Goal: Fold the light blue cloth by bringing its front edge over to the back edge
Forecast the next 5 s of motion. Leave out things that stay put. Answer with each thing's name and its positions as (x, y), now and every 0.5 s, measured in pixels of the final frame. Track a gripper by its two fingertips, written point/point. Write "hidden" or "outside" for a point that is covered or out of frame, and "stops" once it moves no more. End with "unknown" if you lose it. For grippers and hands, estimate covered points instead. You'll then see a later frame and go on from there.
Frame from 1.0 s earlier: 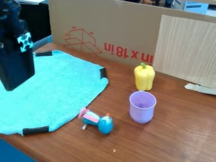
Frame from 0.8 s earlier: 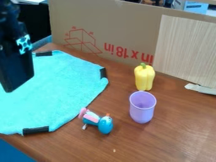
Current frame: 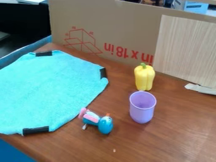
light blue cloth: (44, 90) (44, 90) (44, 90) (44, 90) (44, 90) (44, 89) (44, 90) (46, 81) (46, 76) (46, 72) (47, 69)
black robot gripper: outside (13, 139)/(22, 130) (22, 134)/(28, 128) (23, 137)/(28, 130) (25, 141)/(28, 135) (33, 139)/(32, 130) (31, 137)/(33, 128) (31, 98)/(34, 92) (35, 81)/(37, 76) (38, 64)/(41, 59) (41, 54)/(43, 50)

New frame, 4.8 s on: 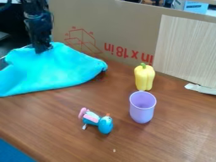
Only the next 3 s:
black robot gripper: (40, 53)/(43, 50) (41, 55)/(44, 51) (43, 56)/(44, 52) (44, 58)/(41, 53) (46, 60)/(35, 52) (48, 62)/(29, 52) (49, 63)/(25, 52)

